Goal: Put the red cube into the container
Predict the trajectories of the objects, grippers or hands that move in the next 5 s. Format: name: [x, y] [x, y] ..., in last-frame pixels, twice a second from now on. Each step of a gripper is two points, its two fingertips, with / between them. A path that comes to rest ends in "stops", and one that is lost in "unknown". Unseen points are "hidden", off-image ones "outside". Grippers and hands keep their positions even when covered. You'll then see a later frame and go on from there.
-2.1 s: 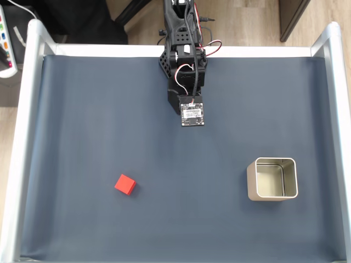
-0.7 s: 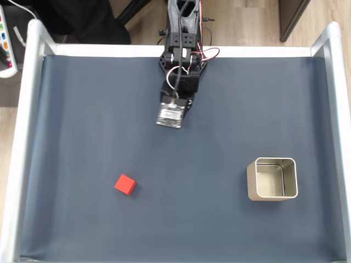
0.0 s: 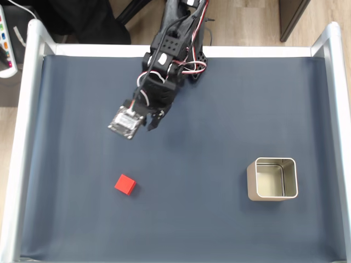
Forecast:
red cube: [126, 185] [126, 185] [126, 185] [126, 185] [126, 185] [125, 185] [124, 185] [119, 185] [124, 179] [176, 172] [239, 165]
gripper: [148, 128]/[148, 129] [130, 151]/[139, 157] [116, 166]/[133, 178] [114, 177]/[133, 188] [119, 182]/[139, 192] [117, 184]/[137, 194] [116, 186]/[131, 194] [113, 187]/[122, 192] [115, 182]/[124, 187] [173, 174]/[186, 175] [229, 169]/[241, 166]

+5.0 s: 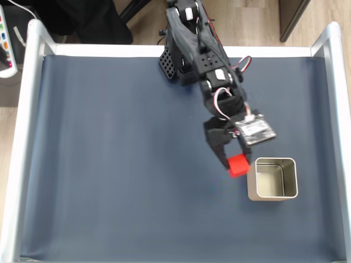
red cube: [239, 165] [256, 172] [273, 179] [283, 177] [281, 176] [279, 174] [278, 177] [273, 175] stops
gripper: [229, 169]/[241, 166] [264, 176]/[275, 171] [270, 183]/[280, 177] [275, 181]/[285, 175] [273, 179]/[283, 172] [272, 178]/[282, 171] [268, 182]/[280, 172] [268, 187]/[270, 186] [200, 188]/[200, 187] [179, 161]/[179, 161] [177, 149]/[177, 149]

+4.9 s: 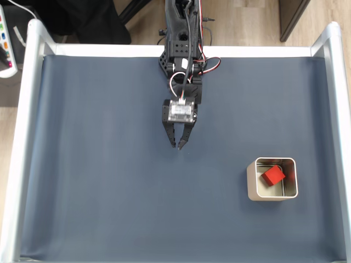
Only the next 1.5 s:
gripper: [177, 150]/[177, 150] [177, 144]/[177, 145] [177, 135]/[177, 135] [177, 117]/[177, 117]

